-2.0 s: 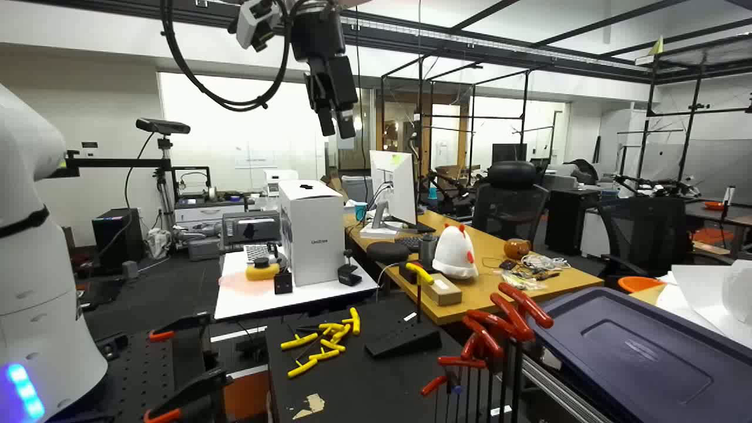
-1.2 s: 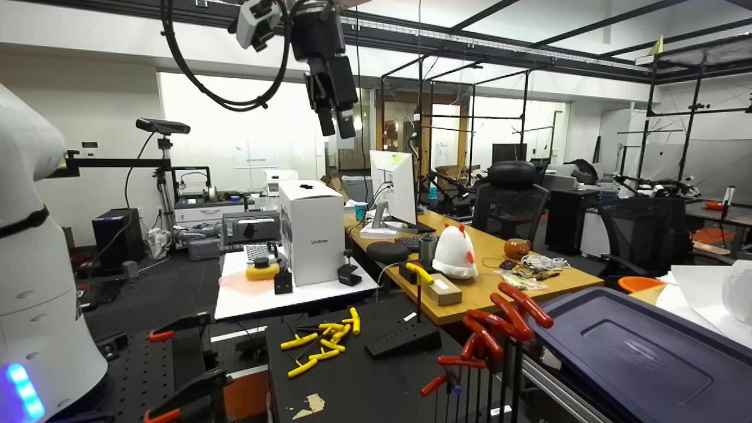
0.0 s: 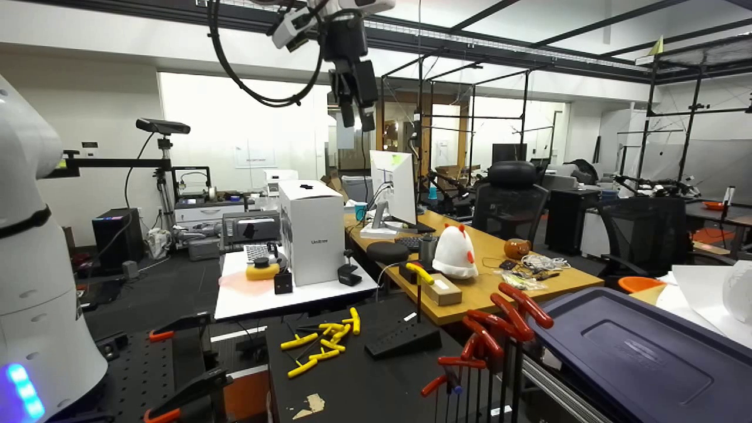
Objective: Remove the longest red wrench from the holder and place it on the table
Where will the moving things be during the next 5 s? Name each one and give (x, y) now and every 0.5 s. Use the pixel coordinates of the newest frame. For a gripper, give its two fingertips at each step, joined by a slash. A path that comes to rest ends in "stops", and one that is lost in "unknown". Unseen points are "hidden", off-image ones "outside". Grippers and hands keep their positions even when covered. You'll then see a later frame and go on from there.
gripper: (369, 130)/(351, 126) (422, 148)/(406, 141) (471, 161)/(459, 153) (497, 191)/(487, 178) (504, 229)/(497, 213) (503, 265)/(499, 245) (498, 264)/(503, 245) (499, 269)/(515, 252) (490, 277)/(516, 262) (500, 287)/(535, 273) (500, 294)/(538, 281)

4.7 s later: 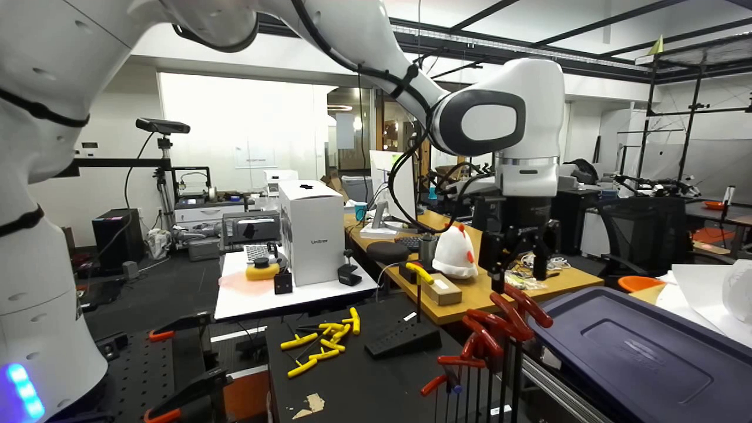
longest red T-handle wrench: (519, 352) (519, 352) (519, 352) (519, 352) (519, 352) (519, 352) (516, 352) (511, 351) (507, 347) (505, 341) (504, 335)
gripper: (502, 291)/(539, 278) (496, 294)/(534, 282) (495, 296)/(532, 284) (494, 295)/(531, 284) (489, 299)/(525, 288) (490, 303)/(522, 293) (504, 300)/(516, 295) (503, 297)/(512, 294) (499, 292)/(506, 289) (493, 287)/(500, 284) (494, 284)/(499, 281)

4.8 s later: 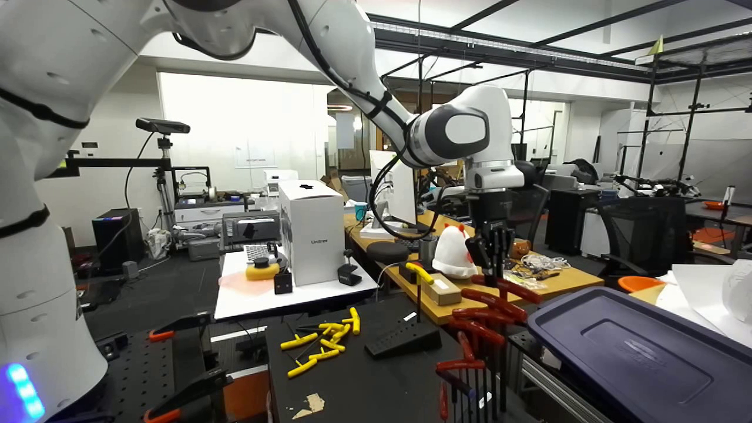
longest red T-handle wrench: (504, 337) (504, 332) (503, 327) (505, 316) (508, 300) (499, 288) (487, 286) (469, 286) (449, 295) (433, 298) (416, 297)
gripper: (493, 286)/(499, 282) (494, 279)/(499, 276) (494, 276)/(499, 272) (497, 268)/(501, 264) (500, 247)/(503, 244) (491, 237)/(494, 233) (482, 237)/(484, 233) (466, 234)/(466, 230) (449, 248)/(449, 244) (435, 245)/(435, 241) (420, 242)/(419, 239)

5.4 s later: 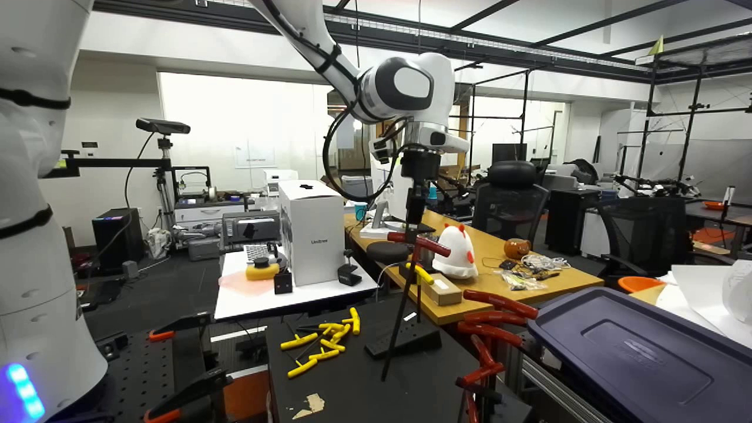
longest red T-handle wrench: (405, 298) (395, 304) (394, 313) (396, 323) (400, 334) (408, 336) (412, 328) (412, 325) (412, 321) (407, 330) (400, 346)
gripper: (412, 242)/(411, 240) (403, 246)/(403, 244) (403, 252)/(402, 251) (408, 261)/(406, 261) (418, 272)/(416, 272) (423, 277)/(421, 277) (433, 263)/(430, 263) (445, 244)/(442, 243) (433, 254)/(431, 254) (424, 268)/(421, 268) (422, 289)/(420, 288)

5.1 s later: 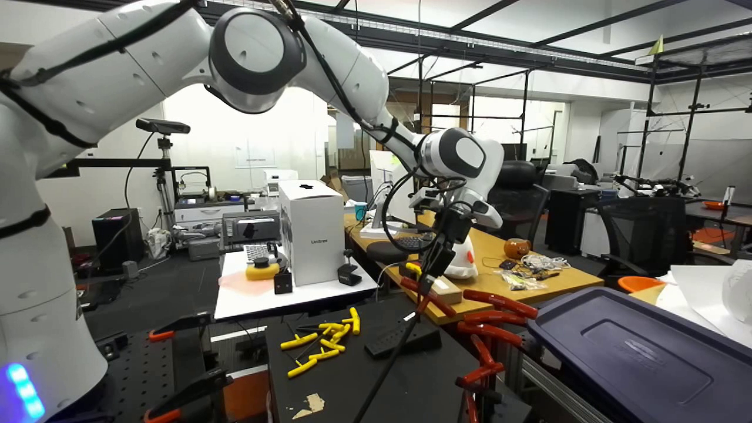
longest red T-handle wrench: (399, 349) (403, 354) (402, 359) (398, 363) (394, 366) (391, 363) (391, 363) (392, 365) (392, 368) (385, 372) (374, 376)
gripper: (423, 293)/(420, 292) (429, 299)/(426, 297) (429, 307)/(426, 306) (425, 314)/(422, 312) (421, 315)/(419, 314) (421, 303)/(418, 302) (418, 302)/(415, 301) (419, 311)/(416, 310) (422, 317)/(419, 316) (413, 320)/(410, 320) (403, 328)/(399, 327)

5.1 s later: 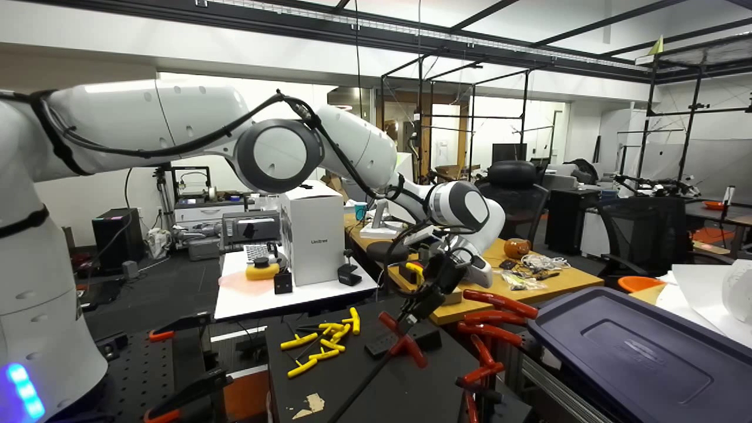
longest red T-handle wrench: (371, 377) (359, 388) (356, 388) (360, 390) (366, 392) (371, 394) (365, 394) (357, 390) (365, 396) (390, 401) (416, 405)
gripper: (400, 333)/(396, 332) (388, 346)/(383, 345) (384, 345)/(380, 344) (383, 346)/(379, 344) (395, 355)/(391, 351) (399, 356)/(394, 353) (394, 356)/(389, 352) (385, 354)/(380, 350) (389, 356)/(384, 353) (409, 357)/(403, 357) (436, 366)/(430, 366)

